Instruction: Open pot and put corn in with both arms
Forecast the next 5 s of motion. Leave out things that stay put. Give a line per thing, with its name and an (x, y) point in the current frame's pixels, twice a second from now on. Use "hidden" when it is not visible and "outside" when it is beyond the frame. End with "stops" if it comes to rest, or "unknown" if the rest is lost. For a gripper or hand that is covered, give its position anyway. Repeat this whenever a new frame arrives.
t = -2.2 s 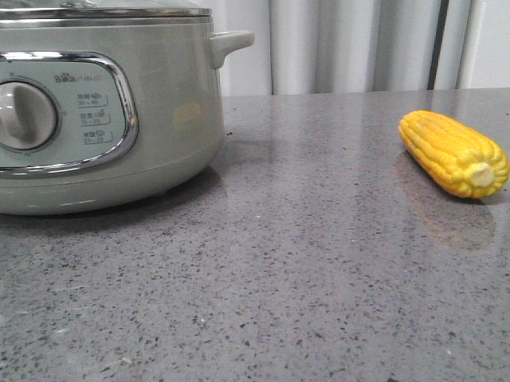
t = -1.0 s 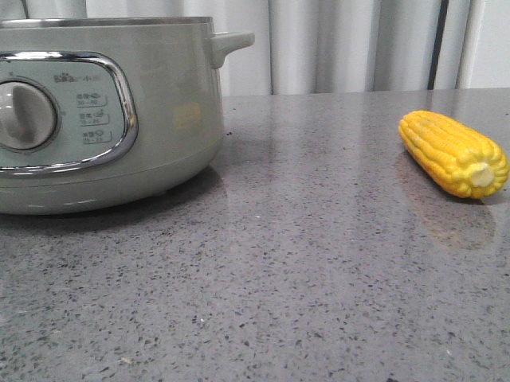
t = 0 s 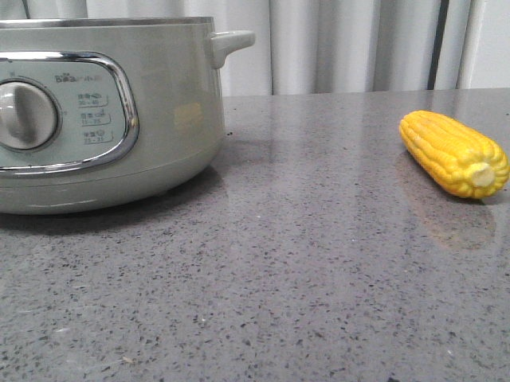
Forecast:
yellow corn cob: (453, 154) (453, 154) (453, 154) (453, 154) (452, 154) (435, 139) hidden hidden hidden hidden hidden

